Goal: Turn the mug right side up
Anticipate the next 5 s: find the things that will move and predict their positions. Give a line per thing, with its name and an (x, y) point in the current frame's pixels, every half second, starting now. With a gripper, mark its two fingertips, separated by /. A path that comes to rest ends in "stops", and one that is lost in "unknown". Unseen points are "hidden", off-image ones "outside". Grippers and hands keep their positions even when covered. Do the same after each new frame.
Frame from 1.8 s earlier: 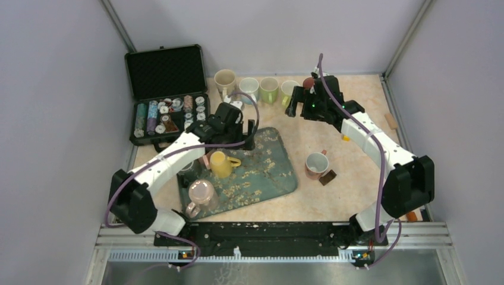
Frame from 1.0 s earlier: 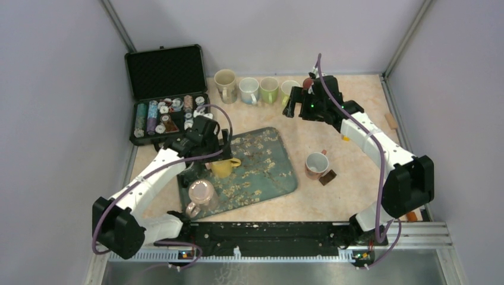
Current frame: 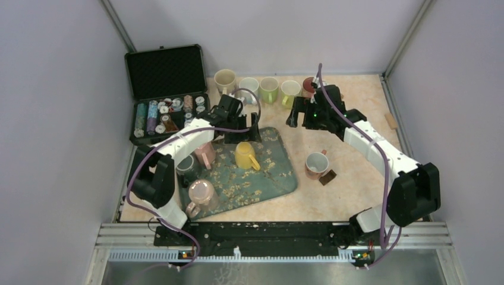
yellow mug: (247, 156) (247, 156) (247, 156) (247, 156) (247, 156) (247, 156) (245, 151) (254, 130) (260, 103) (258, 92) (255, 91)
robot's left gripper: (242, 143)/(261, 141) (229, 121)/(248, 118) (208, 109)/(227, 102) (202, 115)/(220, 107) (203, 114)/(220, 106) (205, 115)/(222, 108) (211, 120)/(227, 112) (220, 118)/(233, 109) (236, 122)/(244, 114) (251, 121)/(254, 113) (258, 116)/(258, 109)
robot's right gripper: (287, 122)/(308, 124) (271, 138)/(291, 133) (255, 166)/(267, 158) (250, 162)/(257, 156) (252, 165)/(256, 161) (252, 162)/(254, 160) (251, 159)/(253, 158) (259, 137)/(261, 136) (262, 112)/(264, 112) (256, 105)/(258, 105) (253, 104)/(254, 104)

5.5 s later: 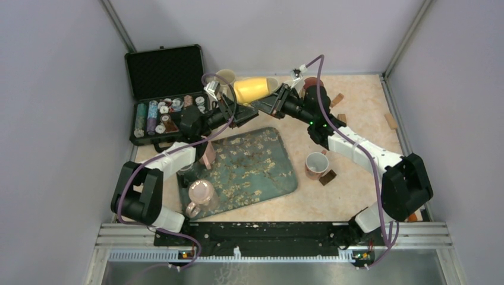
yellow mug: (254, 91) (255, 91) (254, 93) (245, 92) (241, 99) (240, 104) stops
robot's left gripper: (258, 112)/(258, 110) (258, 112)/(258, 111) (257, 114)/(257, 113) (244, 113)/(246, 112) (238, 119)/(240, 119) (237, 121)/(240, 121) (235, 124)/(238, 124) (234, 123)/(237, 123) (230, 120)/(242, 120) (229, 113)/(249, 113) (213, 103)/(235, 101)
robot's right gripper: (252, 103)/(253, 104) (252, 104)/(253, 105) (252, 102)/(262, 107) (264, 109)/(280, 111) (273, 109)/(292, 110) (276, 110)/(295, 110) (277, 110)/(296, 110) (277, 111)/(296, 110) (276, 112)/(295, 111) (275, 112)/(295, 112) (258, 132)/(278, 129)

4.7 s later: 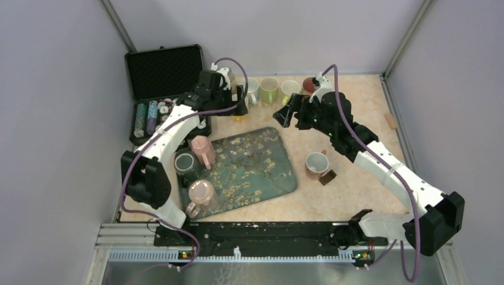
pink faceted mug: (203, 150) (203, 150) (203, 150) (203, 150) (203, 150) (203, 150) (203, 150) (215, 152) (231, 154) stops
robot's left gripper: (227, 112)/(247, 111) (207, 98)/(229, 95) (196, 91)/(218, 88) (187, 88)/(210, 84) (186, 87)/(209, 83) (187, 86)/(210, 82) (189, 86)/(212, 82) (192, 86)/(215, 82) (202, 89)/(222, 84) stops
robot's right gripper: (274, 114)/(294, 114) (245, 139)/(266, 134) (213, 151)/(233, 141) (202, 157)/(217, 148) (206, 157)/(215, 151) (207, 157)/(212, 153) (208, 158)/(212, 155) (214, 157)/(216, 156) (237, 160)/(240, 159) stops

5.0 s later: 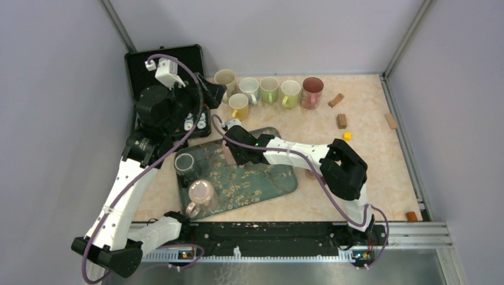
pink faceted mug: (233, 151) (248, 135) (262, 104) (265, 88) (261, 85) (260, 83) (259, 83) (260, 88) (268, 89) (272, 90) (269, 100)
robot's left gripper: (204, 90)/(225, 86) (211, 92)/(230, 87) (232, 104)/(246, 98) (249, 112)/(257, 104) (258, 110)/(261, 103) (262, 105)/(263, 100) (263, 103)/(262, 101) (263, 109)/(263, 107) (262, 105)/(264, 104) (273, 112)/(276, 112) (262, 119)/(265, 119)
robot's right gripper: (237, 158)/(239, 157) (251, 143)/(253, 143) (267, 110)/(268, 111) (264, 99)/(265, 100) (261, 97)/(262, 98) (260, 95)/(260, 96) (259, 95)/(260, 95) (260, 100)/(265, 105) (277, 106)/(293, 112) (307, 97)/(327, 102) (307, 99)/(328, 104)

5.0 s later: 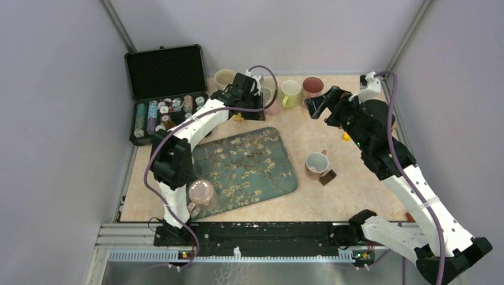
pink faceted mug: (269, 100) (265, 105) stops
robot's left gripper: (262, 119)/(265, 119) (258, 121)/(261, 122) (255, 123)/(258, 124) (253, 123)/(256, 124) (253, 119)/(259, 121) (250, 115)/(266, 118) (237, 112)/(258, 115) (200, 139)/(223, 137) (201, 173)/(223, 169) (189, 190)/(212, 182) (189, 204)/(211, 195)
robot's right gripper: (307, 99)/(328, 104) (306, 99)/(327, 104) (304, 99)/(326, 104) (303, 99)/(324, 103) (301, 99)/(322, 104) (299, 102)/(320, 106) (297, 110)/(318, 113) (286, 122)/(306, 124) (279, 127)/(298, 128) stops

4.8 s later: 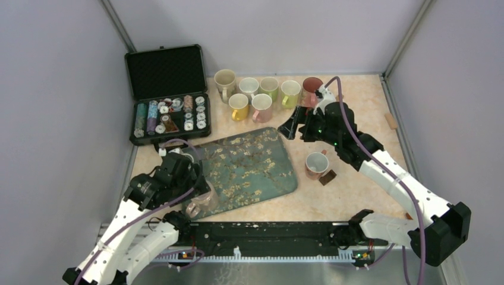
shiny pearly mauve mug: (202, 196) (210, 194) (229, 182) (238, 174) (243, 169) (246, 167) (245, 167) (245, 168) (245, 167) (250, 153) (258, 125)
robot's left gripper: (187, 198)/(209, 189) (200, 201)/(221, 192) (221, 188)/(242, 181) (229, 183)/(250, 183) (237, 185)/(251, 190) (238, 182)/(247, 185) (237, 180)/(244, 182) (237, 176)/(244, 178) (239, 172)/(243, 174) (240, 165)/(245, 166) (247, 131)/(252, 132)
robot's right gripper: (279, 128)/(298, 129) (283, 128)/(302, 129) (285, 130)/(305, 130) (287, 130)/(308, 130) (288, 132)/(309, 133) (290, 132)/(310, 132) (290, 132)/(311, 132) (290, 132)/(311, 132) (290, 132)/(310, 132) (288, 134)/(308, 134) (281, 130)/(299, 130)

